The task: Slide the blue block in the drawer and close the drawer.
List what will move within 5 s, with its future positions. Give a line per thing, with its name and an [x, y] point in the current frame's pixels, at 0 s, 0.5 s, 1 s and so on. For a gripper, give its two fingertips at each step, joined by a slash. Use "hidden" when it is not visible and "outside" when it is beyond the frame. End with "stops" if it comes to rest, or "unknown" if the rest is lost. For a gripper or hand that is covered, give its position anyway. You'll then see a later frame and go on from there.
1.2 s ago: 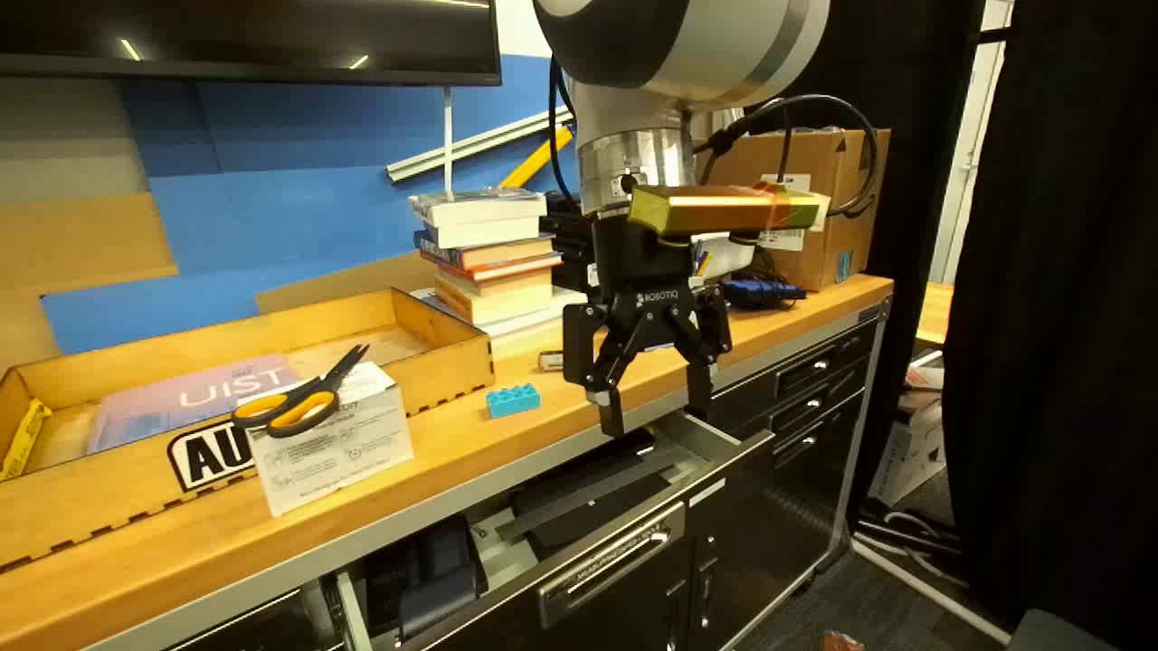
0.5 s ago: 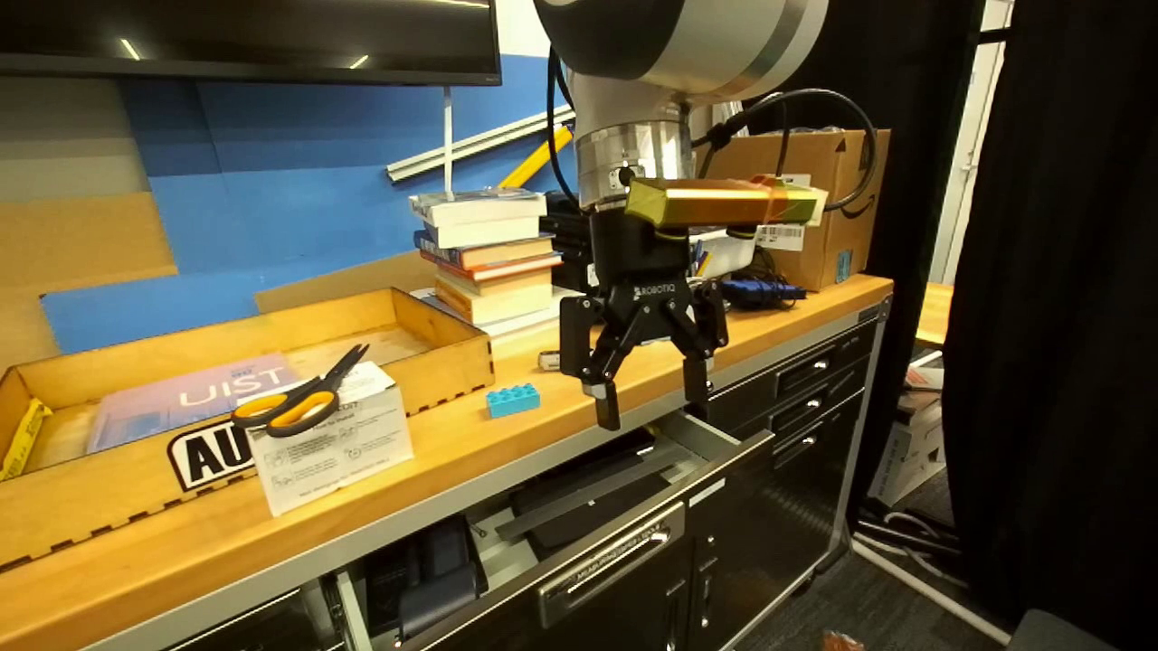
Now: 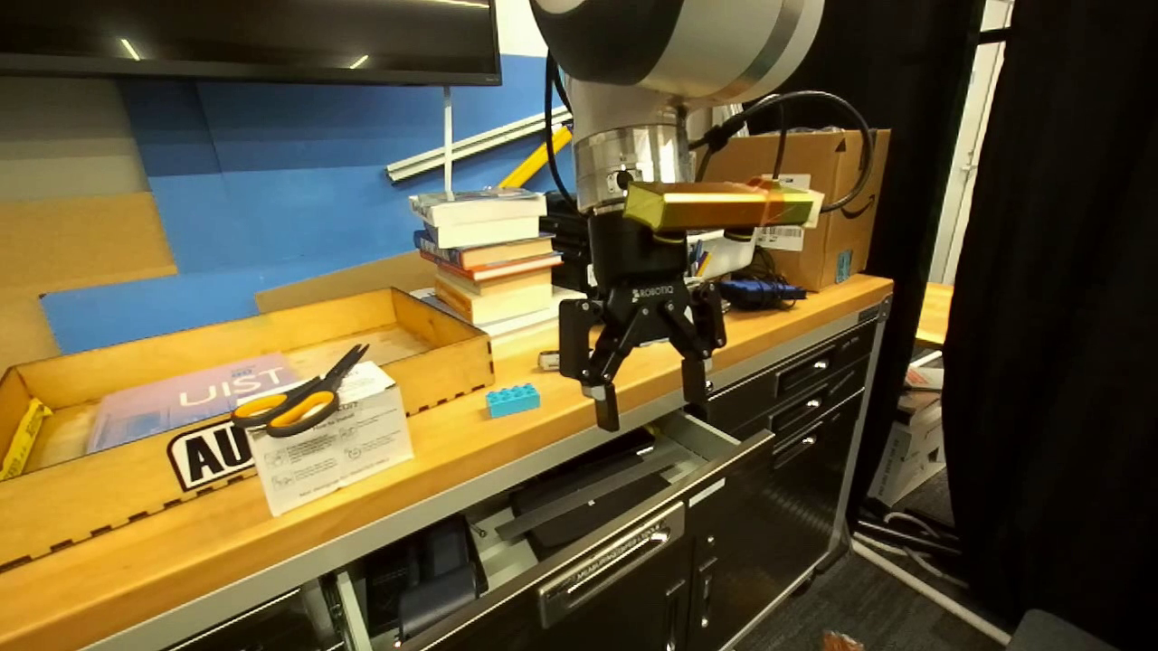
blue toy block: [512, 400] [512, 400] [511, 400] [504, 404] [496, 408] [492, 416] [490, 425] [492, 428] [522, 496] [540, 517] [552, 515]
gripper: [694, 401]/[615, 427] [604, 360]/[534, 389] [542, 372]/[477, 397] [541, 383]/[479, 404] [527, 395]/[487, 406] [516, 408]/[512, 410] [538, 407]/[502, 417] [539, 411]/[470, 427] [550, 428]/[477, 445] [600, 450]/[525, 469] [654, 471]/[578, 502]

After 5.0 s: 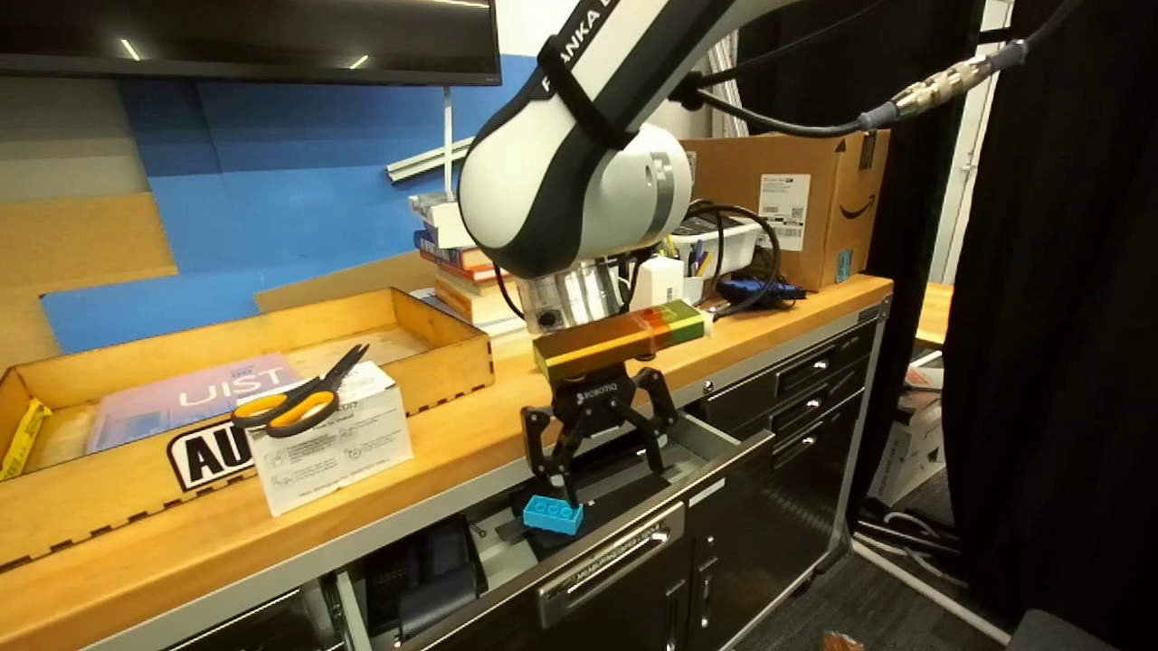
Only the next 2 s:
black drawer with metal handle: [572, 533] [570, 533] [548, 525] [521, 514] [521, 514]
gripper: [654, 471]/[578, 502] [678, 590]/[603, 638] [622, 583]/[549, 617] [583, 526]/[515, 549] [584, 499]/[513, 523]

